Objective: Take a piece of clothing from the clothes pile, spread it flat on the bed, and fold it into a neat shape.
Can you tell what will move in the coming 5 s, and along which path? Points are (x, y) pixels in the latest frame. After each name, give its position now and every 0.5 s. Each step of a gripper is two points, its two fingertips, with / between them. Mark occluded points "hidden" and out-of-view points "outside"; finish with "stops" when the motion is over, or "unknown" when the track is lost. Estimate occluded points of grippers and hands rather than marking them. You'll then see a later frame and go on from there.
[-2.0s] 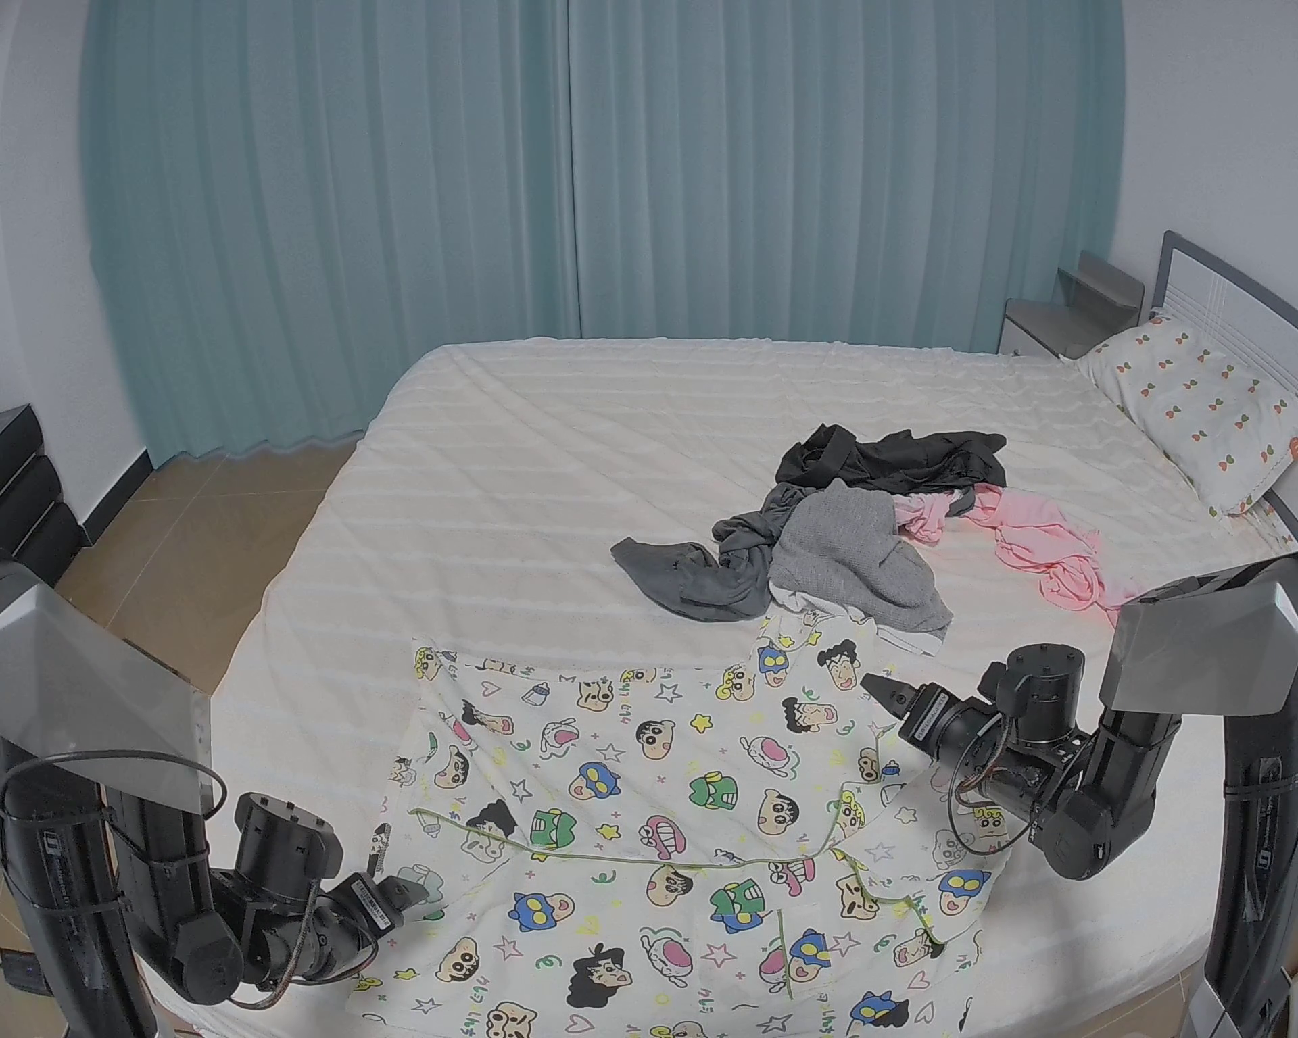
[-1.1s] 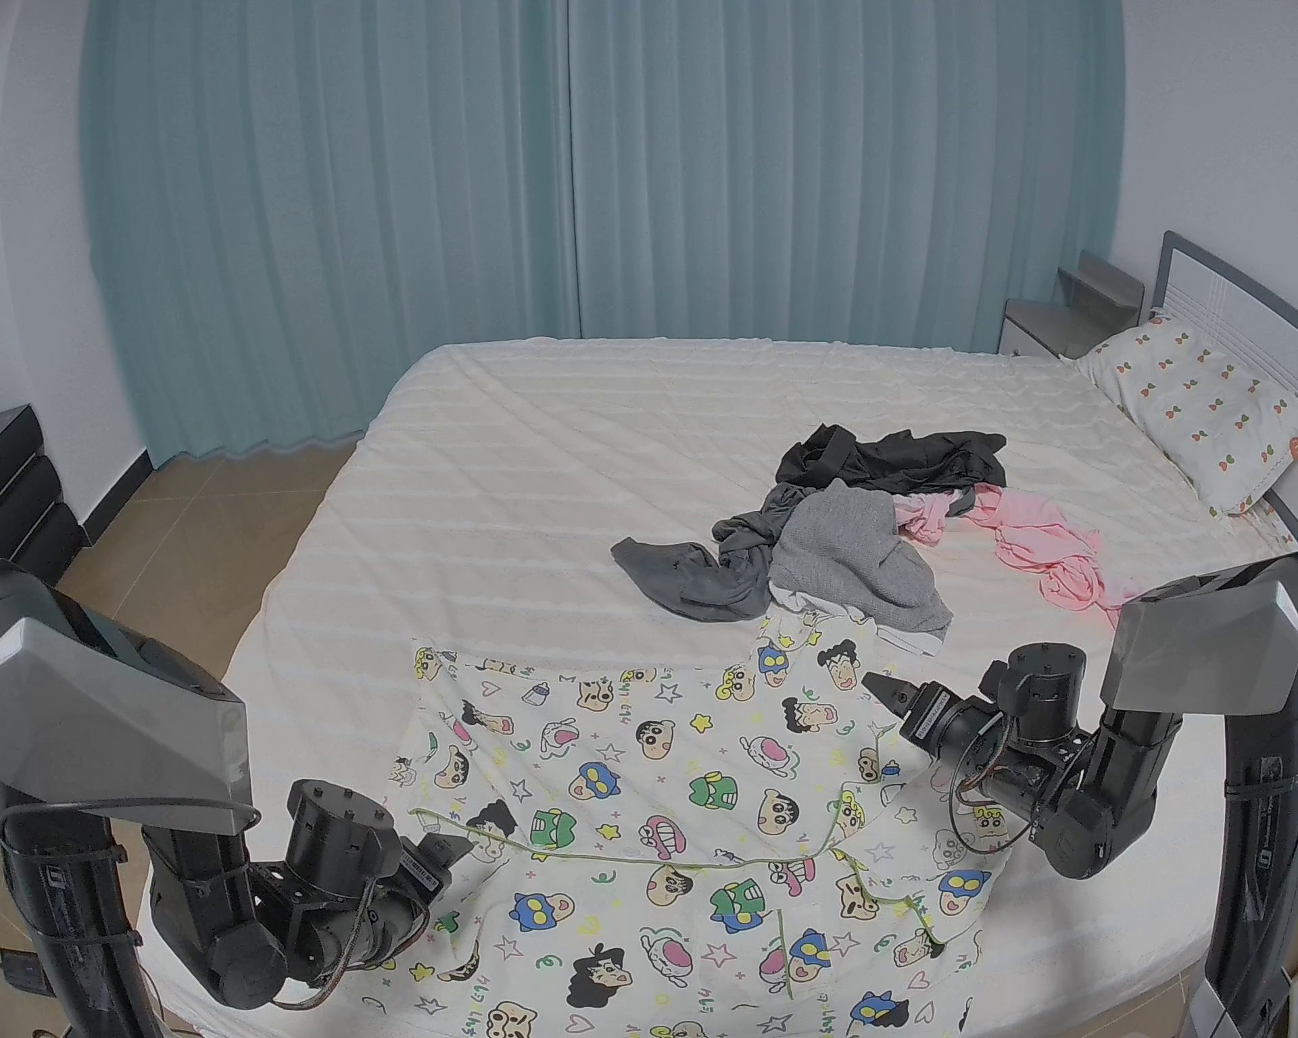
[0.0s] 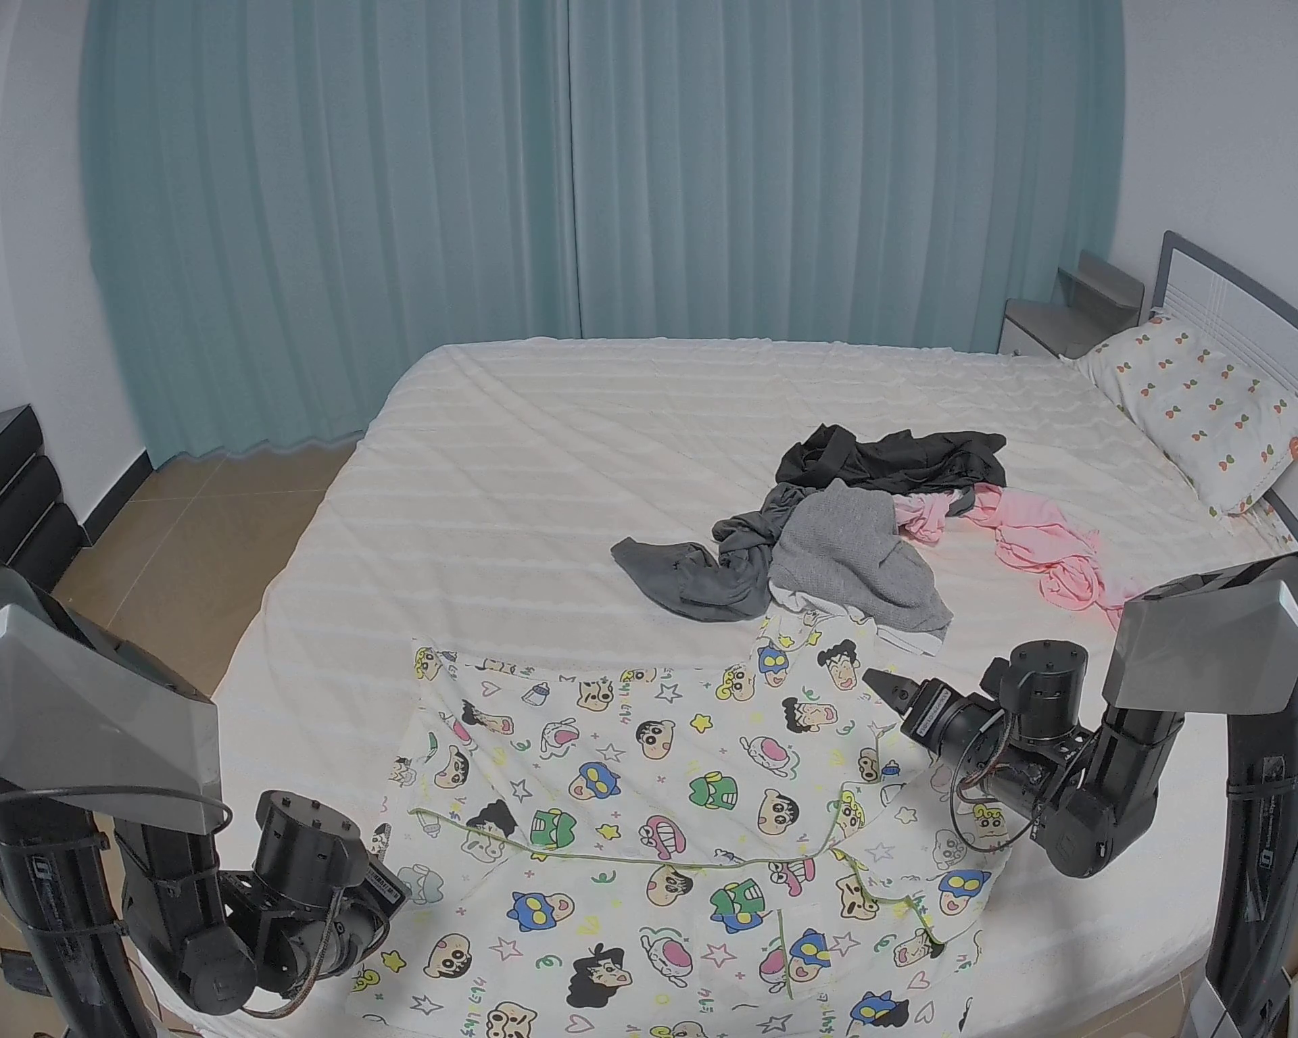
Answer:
white cartoon-print shirt: (685, 860) (685, 860) (685, 860) (685, 860) (685, 860) (685, 860) (684, 846) (682, 806) (681, 782) stops
robot's left gripper: (384, 894)/(386, 892) (363, 887)/(430, 842) (378, 895)/(443, 863) (348, 844)/(406, 803) (322, 825)/(381, 793) (329, 881)/(387, 854) (331, 881)/(389, 852) (335, 881)/(394, 853) (360, 850)/(423, 819) (386, 846)/(445, 808) (444, 884)/(513, 858)
robot's right gripper: (870, 674)/(928, 714) (868, 677)/(926, 717) (898, 772)/(961, 812) (907, 828)/(968, 872) (901, 839)/(964, 881) (891, 848)/(957, 887) (887, 849)/(955, 886) stops

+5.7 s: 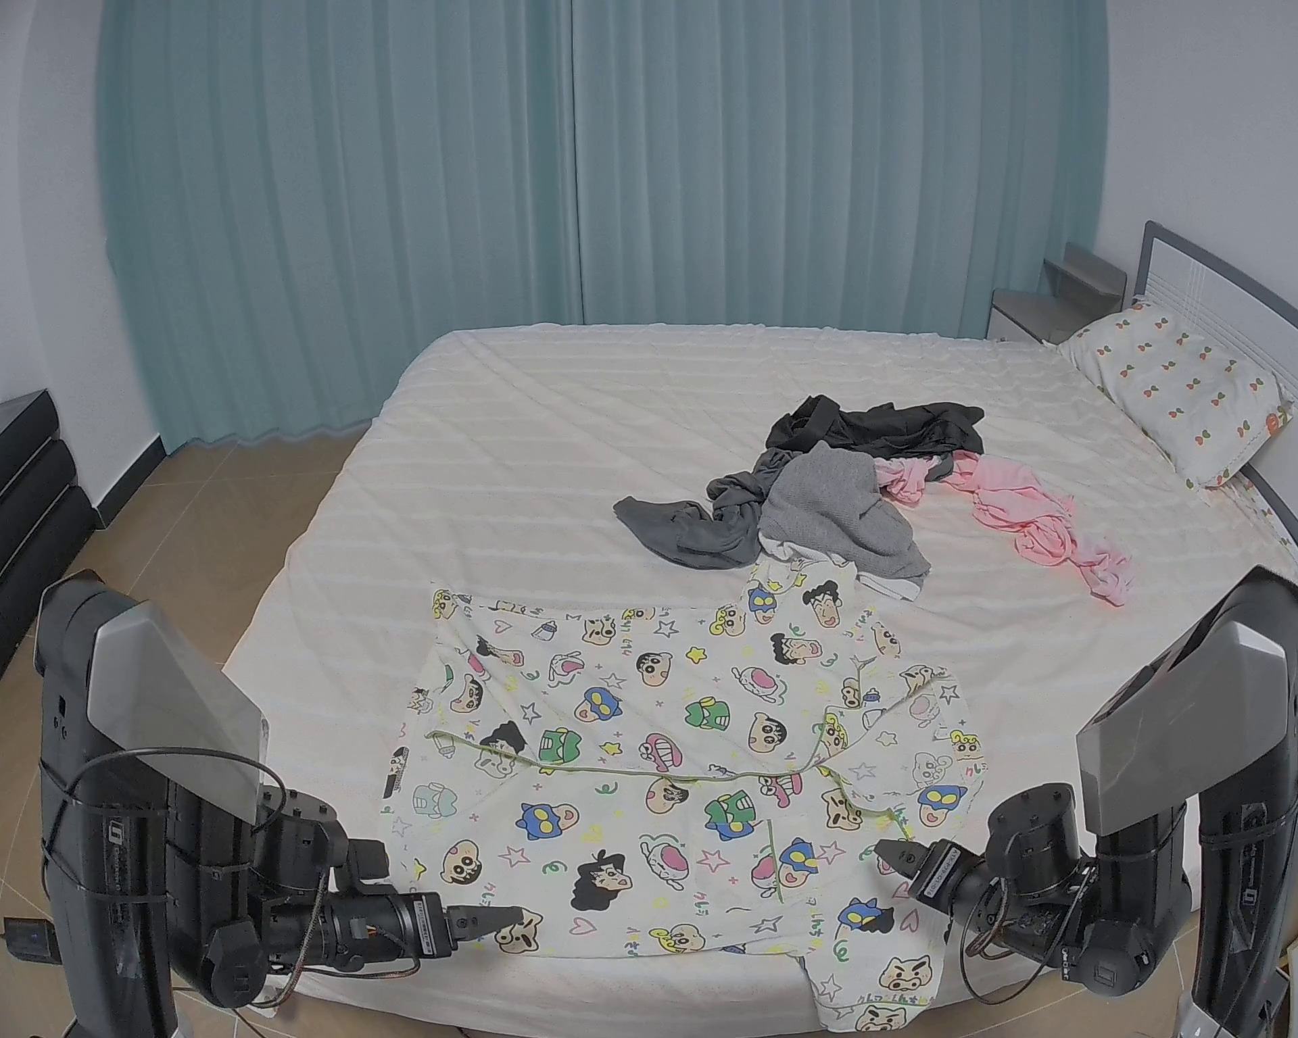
robot's left gripper: (440, 918)/(511, 910) (374, 836)/(428, 799) (383, 852)/(451, 829) (399, 858)/(465, 820) (418, 827)/(433, 817) (403, 779)/(406, 777) (379, 841)/(428, 805) (399, 851)/(466, 810) (407, 815)/(410, 813) (395, 776)/(398, 774) (358, 784)/(413, 754)

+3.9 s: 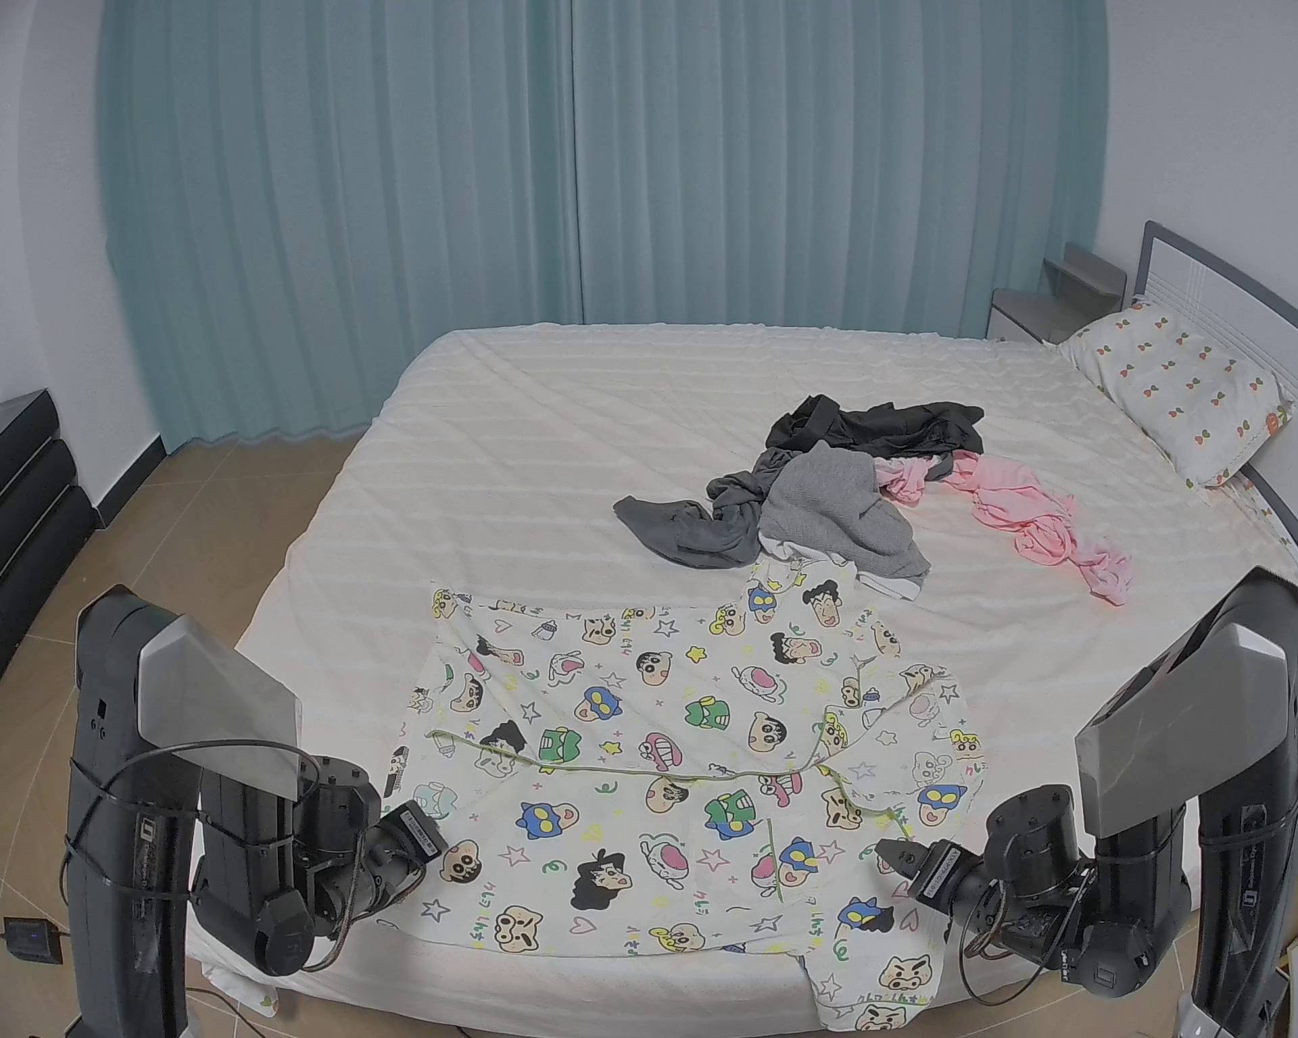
white cartoon-print shirt: (681, 781) (679, 779) (676, 777) (676, 760) (677, 740) (677, 730) stops
robot's left gripper: (416, 823)/(420, 821) (399, 782)/(401, 780) (369, 776)/(404, 757) (362, 852)/(421, 818) (337, 880)/(401, 853) (350, 866)/(419, 837) (391, 827)/(433, 807) (390, 822)/(393, 820) (383, 830)/(386, 828) (384, 829)/(387, 827) (377, 815)/(381, 814)
robot's right gripper: (885, 843)/(953, 880) (885, 843)/(953, 879) (885, 844)/(953, 880) (894, 865)/(968, 892) (893, 890)/(969, 912) (897, 889)/(974, 911) (889, 896)/(967, 916) (867, 907)/(947, 922) (832, 869)/(908, 880) (866, 872)/(871, 873) (878, 865)/(882, 865)

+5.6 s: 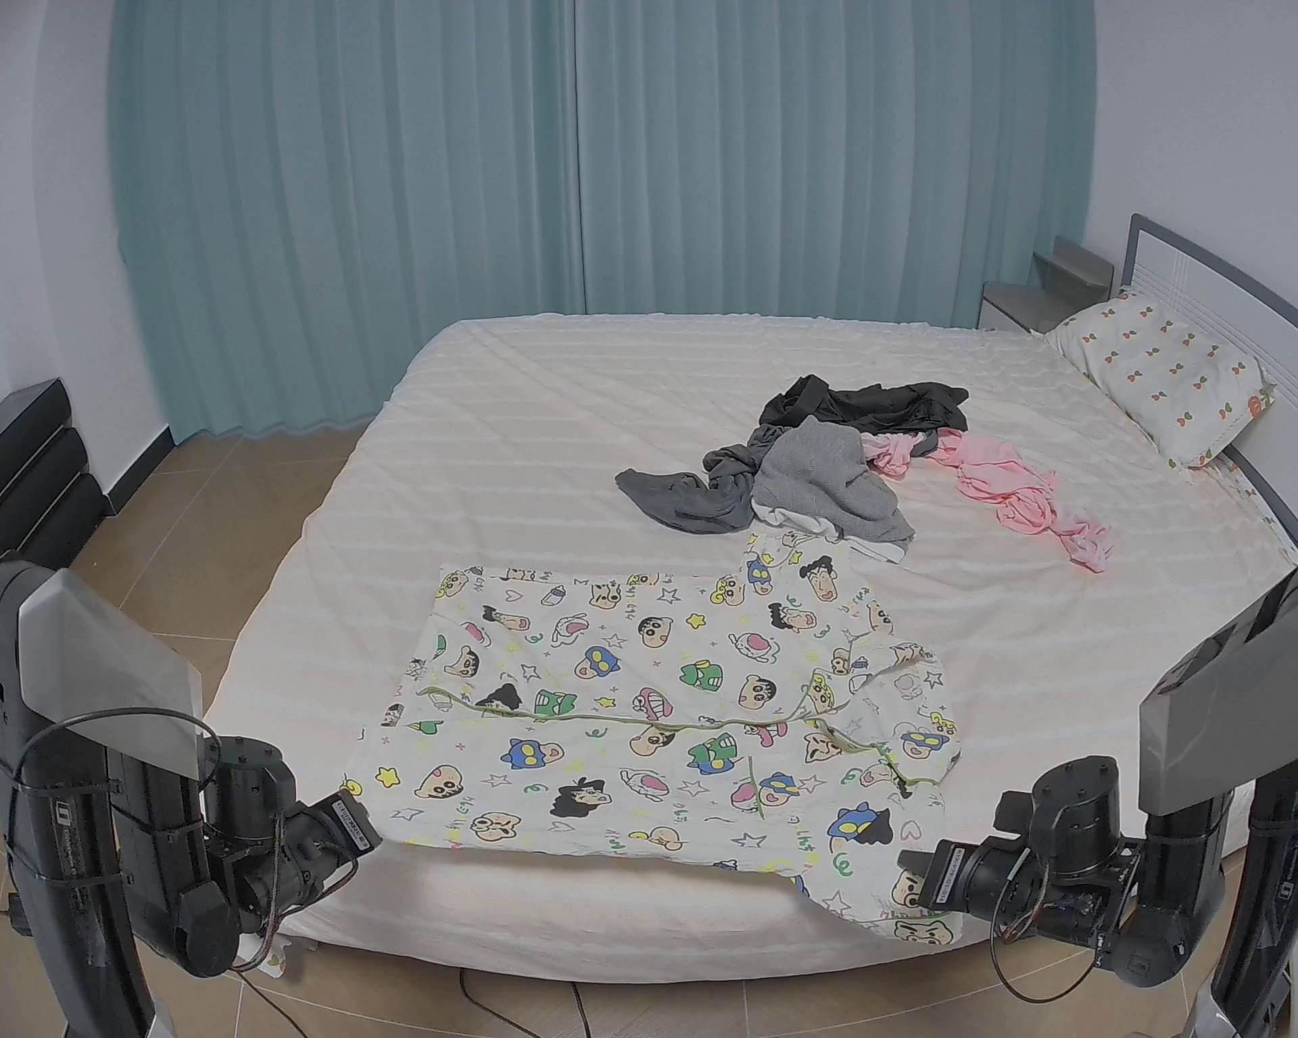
white cartoon-print shirt: (671, 726) (667, 730) (664, 748) (669, 753) (677, 737) (674, 729) stops
robot's left gripper: (353, 814)/(356, 812) (333, 799)/(336, 797) (324, 851)/(328, 850) (324, 844)/(329, 843) (352, 764)/(356, 763) (390, 724)/(393, 723) (414, 711)/(417, 709) (384, 706)/(454, 668) (328, 682)/(385, 630) (281, 741)/(321, 671) (270, 764)/(302, 688)
robot's right gripper: (906, 851)/(909, 851) (908, 832)/(911, 833) (930, 848)/(934, 849) (937, 864)/(941, 865) (927, 813)/(931, 814) (911, 774)/(915, 776) (900, 739)/(903, 740) (879, 720)/(941, 750) (923, 684)/(983, 725) (855, 756)/(922, 792) (835, 779)/(899, 817)

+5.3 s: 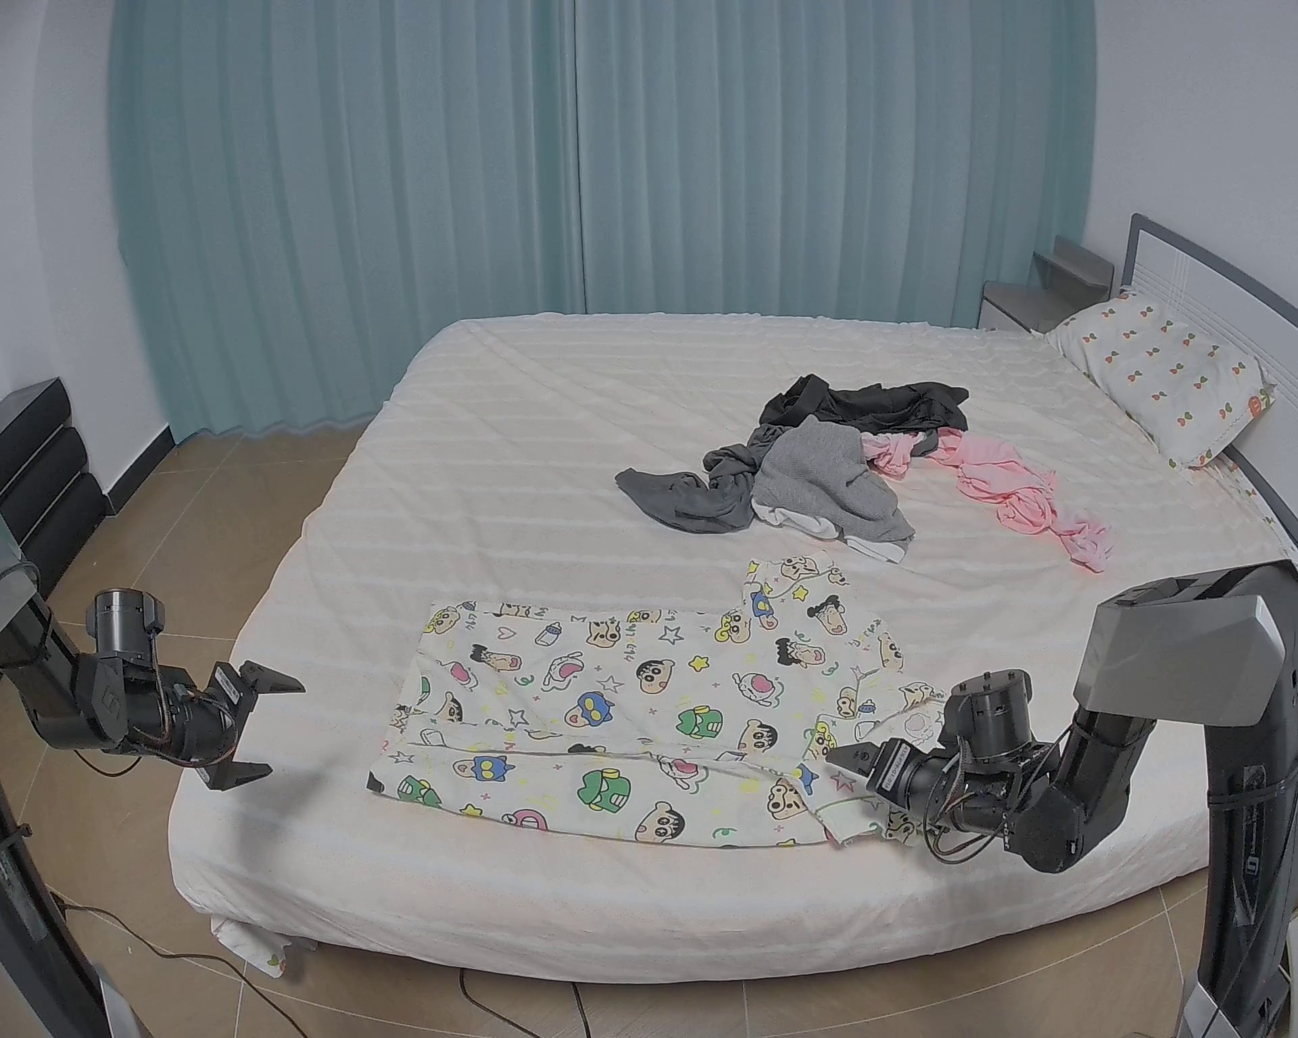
robot's left gripper: (270, 769)/(301, 693) (268, 762)/(301, 691) (274, 778)/(307, 712) (276, 788)/(309, 723) stops
robot's right gripper: (836, 749)/(898, 789) (870, 709)/(928, 750) (902, 757)/(956, 771) (886, 756)/(932, 773) (900, 745)/(902, 745) (906, 698)/(910, 700) (900, 675)/(954, 704) (821, 690)/(882, 724) (792, 761)/(855, 792) (882, 677)/(912, 739) (904, 693)/(932, 757)

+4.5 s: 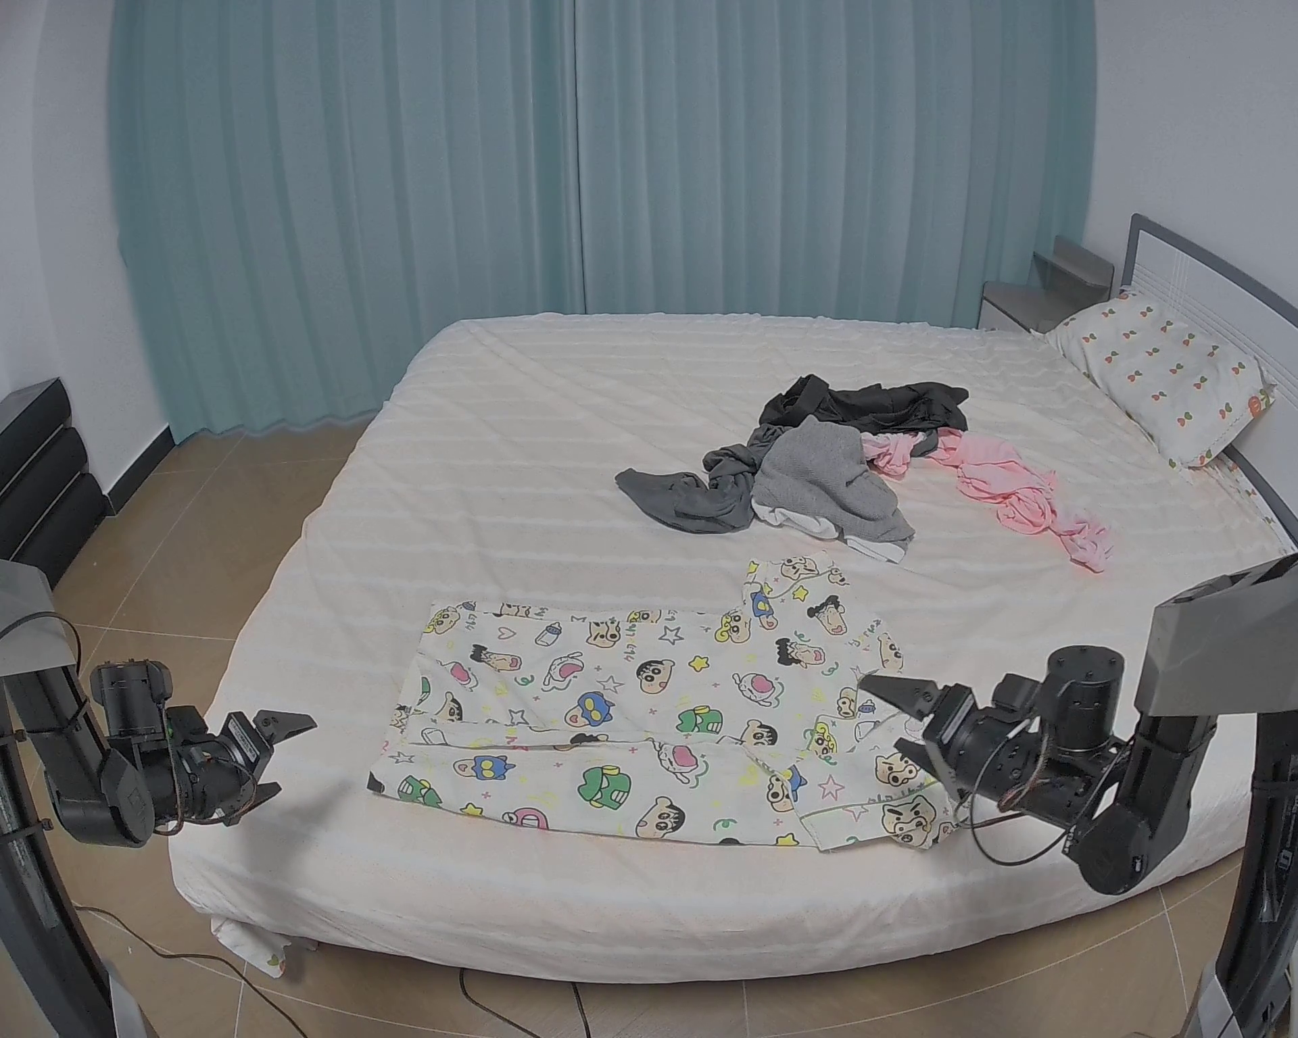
white cartoon-print shirt: (673, 722) (673, 722) (673, 740) (676, 783) (677, 817) stops
robot's left gripper: (279, 787)/(312, 726) (279, 789)/(312, 727) (279, 789)/(312, 728) (280, 787)/(312, 725) (364, 802)/(421, 754) (441, 845)/(523, 822) (481, 852)/(570, 840) (427, 777)/(508, 754) (385, 761)/(463, 740) (366, 787)/(439, 790) (376, 813)/(446, 824)
robot's right gripper: (882, 677)/(912, 739) (904, 693)/(932, 757) (898, 704)/(928, 766) (900, 695)/(930, 758) (896, 697)/(928, 759) (887, 707)/(922, 766) (883, 711)/(919, 769) (882, 711)/(919, 769) stops

